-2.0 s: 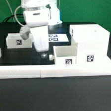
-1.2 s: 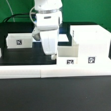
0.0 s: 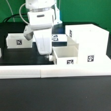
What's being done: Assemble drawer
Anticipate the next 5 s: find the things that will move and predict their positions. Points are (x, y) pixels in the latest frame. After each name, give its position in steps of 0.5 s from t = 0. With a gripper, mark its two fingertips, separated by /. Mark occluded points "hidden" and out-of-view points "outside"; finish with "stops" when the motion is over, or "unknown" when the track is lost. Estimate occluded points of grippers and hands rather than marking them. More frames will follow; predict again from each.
white drawer with knob: (66, 56) (66, 56) (66, 56) (66, 56) (66, 56) (67, 56) (67, 56) (67, 56) (67, 56) (68, 56) (71, 56)
gripper: (47, 58)/(47, 49) (38, 59)/(37, 51) (41, 58)/(40, 49) (43, 57)/(42, 48) (51, 57)/(48, 48) (53, 58)/(51, 48) (52, 58)/(49, 48) (52, 58)/(48, 48) (53, 59)/(48, 49) (54, 60)/(51, 49) (51, 60)/(48, 50)

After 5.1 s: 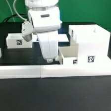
white drawer with knob: (72, 56) (72, 56) (74, 56) (81, 55) (81, 55) (81, 55) (82, 55) (83, 55) stops
gripper: (49, 60)/(46, 50) (48, 60)/(45, 49) (55, 60)/(52, 49) (66, 59)/(63, 48) (59, 59)/(56, 49) (58, 59)/(55, 48) (66, 59)/(62, 48) (60, 62)/(56, 52) (50, 56)/(48, 47) (40, 46)/(41, 40) (38, 45)/(43, 39)

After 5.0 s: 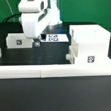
white drawer with knob: (20, 41) (20, 41) (20, 41) (20, 41) (20, 41) (20, 41) (20, 41) (20, 41) (21, 41) (25, 41) (25, 40)
gripper: (38, 45)/(43, 39) (30, 40)/(42, 37) (29, 40)/(44, 37) (25, 31)/(41, 30) (25, 30)/(41, 29) (24, 35)/(39, 34) (25, 39)/(39, 38) (26, 41)/(40, 39) (29, 41)/(40, 40) (34, 41)/(35, 40) (35, 40)/(36, 39)

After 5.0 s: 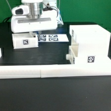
white drawer with knob: (25, 40) (34, 35) (37, 35) (40, 38) (44, 40) (50, 40) (52, 41) (53, 42) (55, 43) (57, 45) (59, 46)
gripper: (35, 40)/(36, 39) (45, 34)/(46, 34) (47, 34)/(48, 34) (46, 36)/(47, 36) (46, 38)/(47, 37) (45, 38)/(45, 38) (45, 39)/(45, 39) (46, 41)/(46, 41) (47, 41)/(46, 41) (49, 43)/(49, 42) (50, 44)/(50, 43)

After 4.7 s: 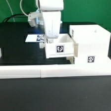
white drawer with knob: (59, 46) (59, 46) (60, 47) (60, 47) (60, 47) (60, 47) (60, 46) (62, 46) (63, 46) stops
gripper: (50, 43)/(50, 43) (50, 44)/(50, 44) (51, 44)/(51, 44) (51, 44)/(51, 44) (51, 45)/(51, 44) (51, 44)/(51, 44) (52, 43)/(52, 43) (54, 44)/(54, 43) stops

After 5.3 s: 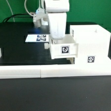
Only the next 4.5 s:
white drawer with knob: (64, 46) (65, 46) (69, 46) (69, 46) (69, 46) (69, 46) (69, 46) (71, 46) (79, 45) (84, 45)
gripper: (54, 44)/(54, 43) (55, 44)/(55, 43) (58, 44)/(58, 43) (59, 44)/(58, 43) (59, 38)/(56, 33) (45, 27)/(43, 23) (40, 33)/(37, 28) (37, 45)/(35, 37) (54, 46)/(51, 38) (65, 45)/(62, 36)

